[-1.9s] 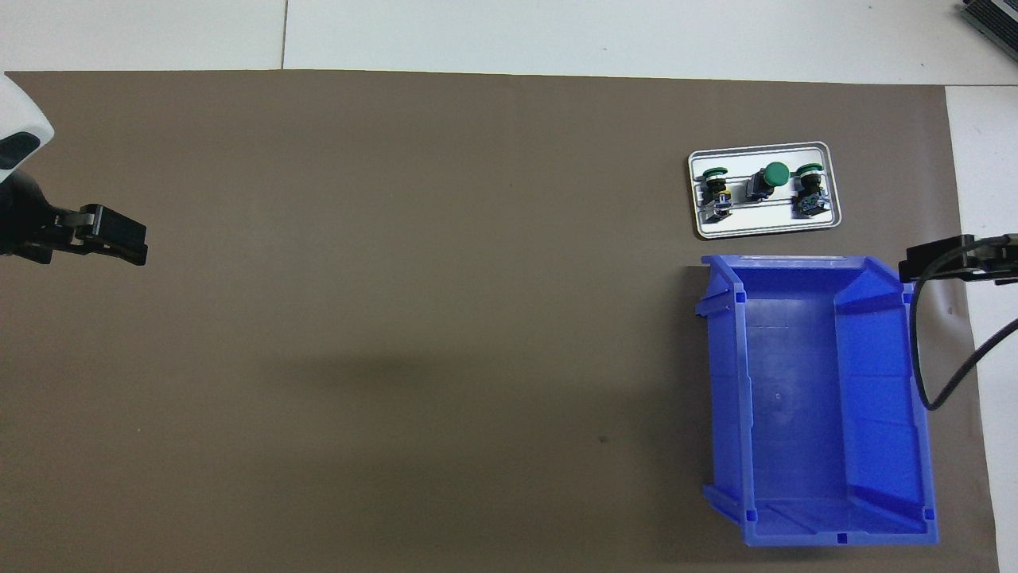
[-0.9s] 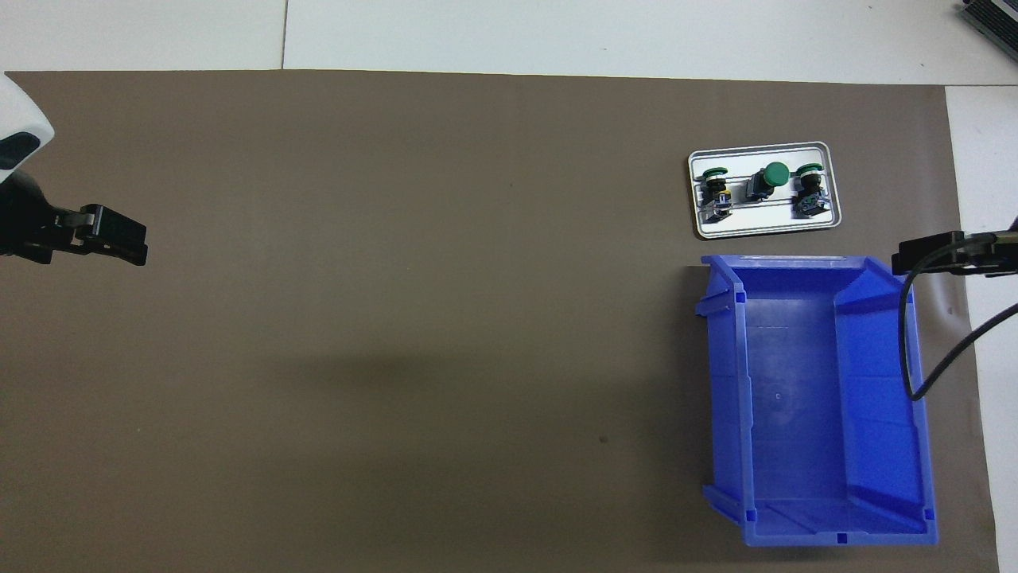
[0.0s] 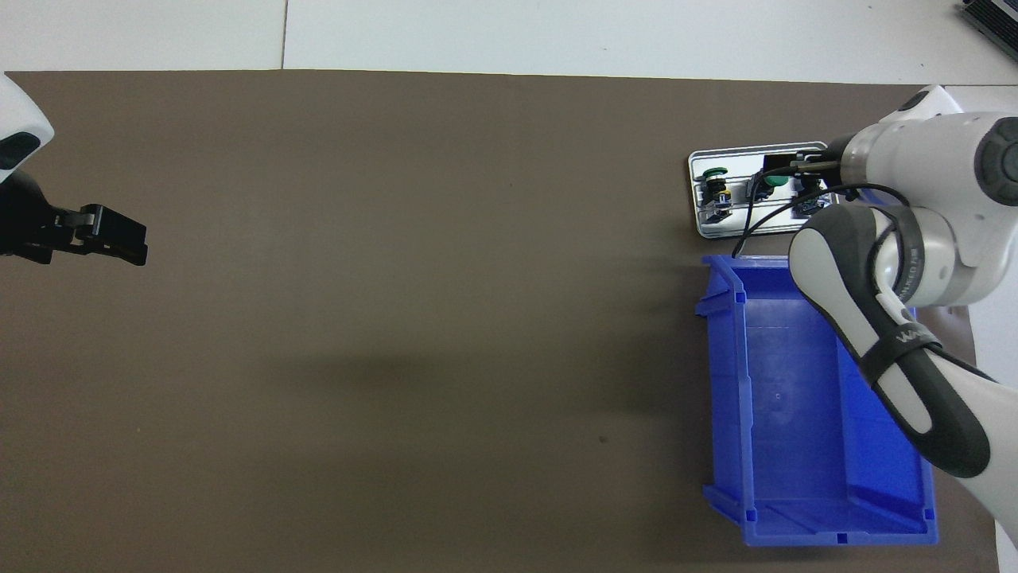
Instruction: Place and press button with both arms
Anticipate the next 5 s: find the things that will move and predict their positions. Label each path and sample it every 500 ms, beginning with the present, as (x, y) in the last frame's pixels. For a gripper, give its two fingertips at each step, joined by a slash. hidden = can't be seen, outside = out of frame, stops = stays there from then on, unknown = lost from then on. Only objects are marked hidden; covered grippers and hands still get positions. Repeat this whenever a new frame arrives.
green-capped push button: (768, 180) (768, 180) (768, 180) (776, 172) (790, 148) (640, 180) (502, 212) (446, 263) (430, 289) (435, 291) (440, 291)
robot's left gripper: (135, 254)/(44, 253) (135, 254)/(44, 253) (135, 254)/(44, 253) (135, 254)/(44, 253) (135, 254)/(44, 253) (135, 254)/(44, 253) (135, 254)/(44, 253) (135, 254)/(44, 253) (135, 254)/(44, 253) (155, 261)/(67, 256) (276, 268)/(205, 239)
robot's right gripper: (834, 163)/(772, 164) (800, 179)/(744, 181) (794, 189)/(741, 191) (781, 182)/(762, 181) (798, 151)/(781, 143) (648, 175)/(633, 161) (489, 226)/(481, 207) (430, 285)/(425, 266) (423, 308)/(417, 281) (428, 326)/(415, 278) (507, 272)/(486, 218)

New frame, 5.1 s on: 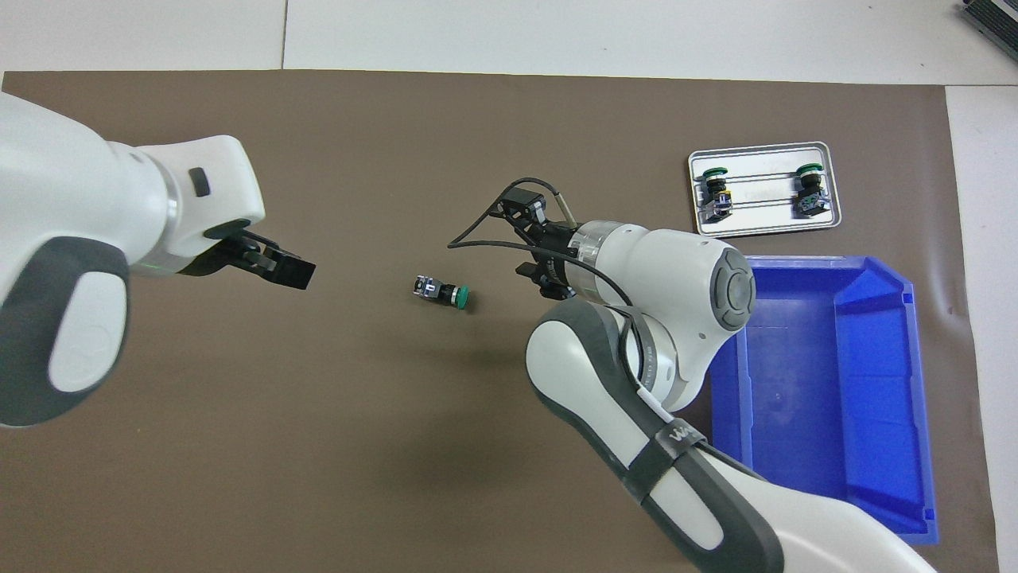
robot's left gripper: (301, 266)/(232, 234) (455, 305)/(415, 250) (437, 307)/(423, 243) (452, 312)/(451, 255) (445, 311)/(446, 255) (449, 316)/(450, 264) (451, 316)/(451, 273) (451, 299)/(450, 287) (446, 286)/(445, 282) (440, 260)/(440, 260) (443, 261)/(443, 261)
robot's right gripper: (524, 266)/(499, 213) (680, 226)/(633, 190) (861, 234)/(793, 213) (1015, 273)/(926, 252) (1014, 260)/(922, 243) (1008, 262)/(916, 245) stops

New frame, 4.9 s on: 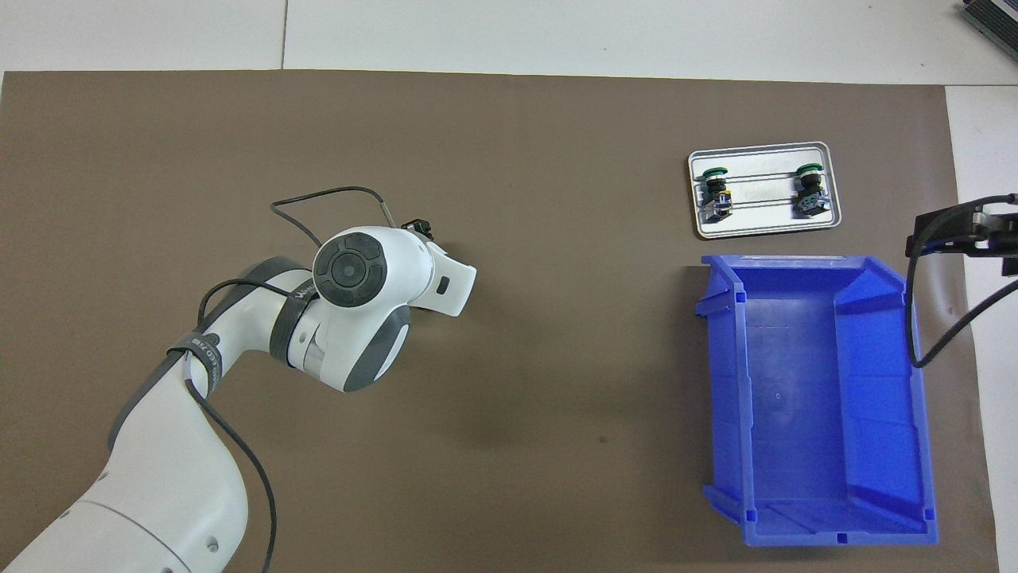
robot's left gripper: (443, 260)/(443, 260) (438, 273)/(438, 273) (436, 283)/(436, 283) (447, 243)/(447, 243) (422, 250)/(422, 250) (427, 270)/(390, 255) (364, 303)/(299, 285) (388, 289)/(335, 286) (383, 284)/(382, 284) (403, 283)/(402, 283) (404, 287)/(403, 287)

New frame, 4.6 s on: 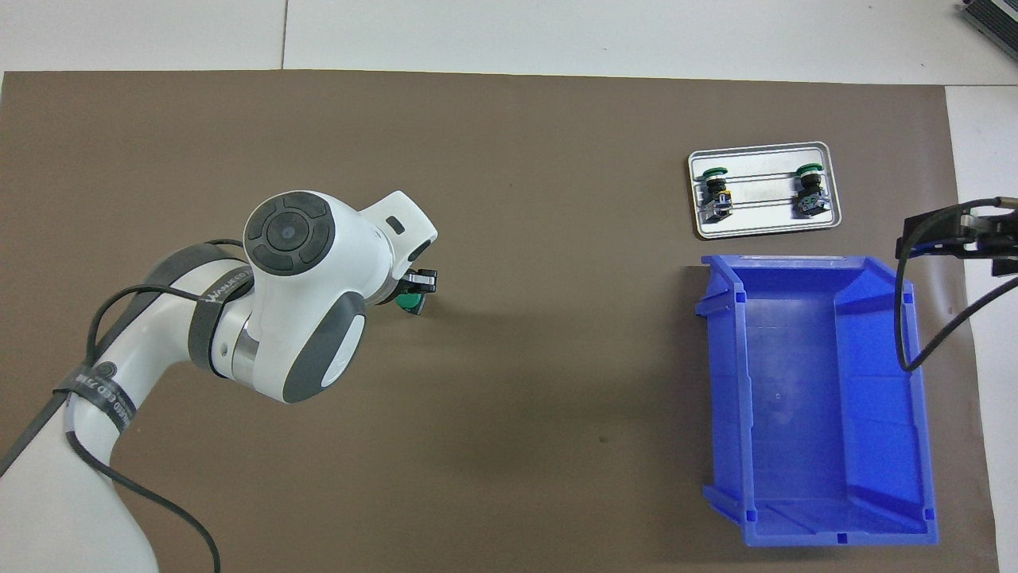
robot's left gripper: (404, 282)/(403, 282) (404, 288)/(404, 288) (406, 289)/(406, 289) (370, 264)/(370, 264) (180, 258)/(179, 258) (84, 283)/(82, 283) (130, 253)/(62, 257) (146, 261)/(76, 269) (143, 265)/(62, 276) (135, 274)/(53, 285) (117, 281)/(31, 292)
robot's right gripper: (996, 265)/(905, 249) (996, 267)/(904, 251) (995, 268)/(904, 252) (995, 269)/(904, 254) (868, 259)/(785, 249) (570, 279)/(509, 260) (457, 317)/(398, 303) (447, 305)/(393, 295) (435, 299)/(397, 292) (436, 291)/(411, 287) (547, 228)/(519, 225)

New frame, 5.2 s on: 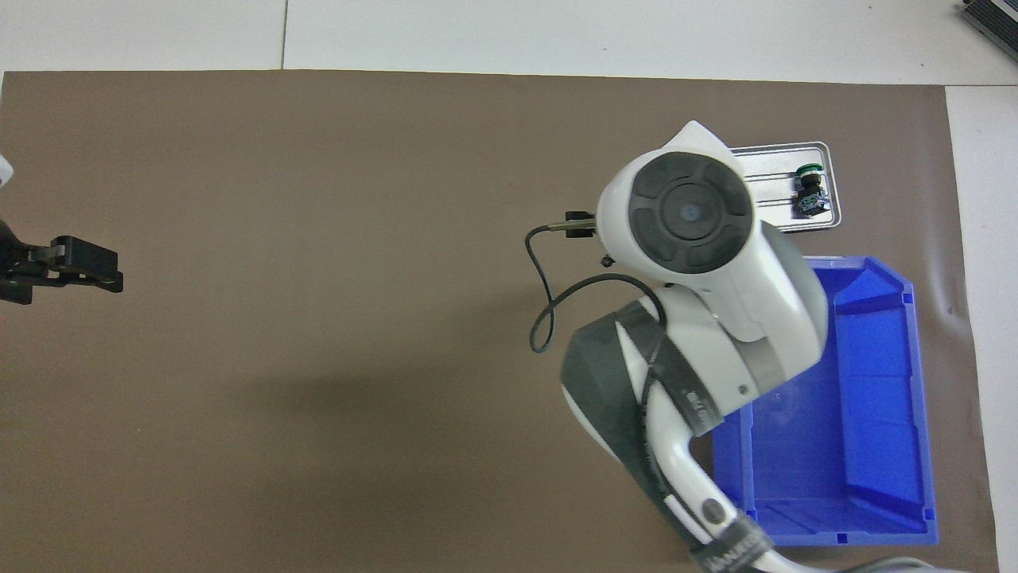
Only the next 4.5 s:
green-capped push button: hidden (848, 293) (830, 316) (800, 353) (779, 361) stops
robot's right gripper: (642, 224)/(611, 225) (874, 292)/(844, 298) (831, 343)/(806, 350) (805, 349)/(782, 354) (815, 348)/(770, 356) (879, 314)/(814, 317) (922, 289)/(842, 283) outside/(942, 257) outside/(927, 260) (1013, 260)/(918, 258)

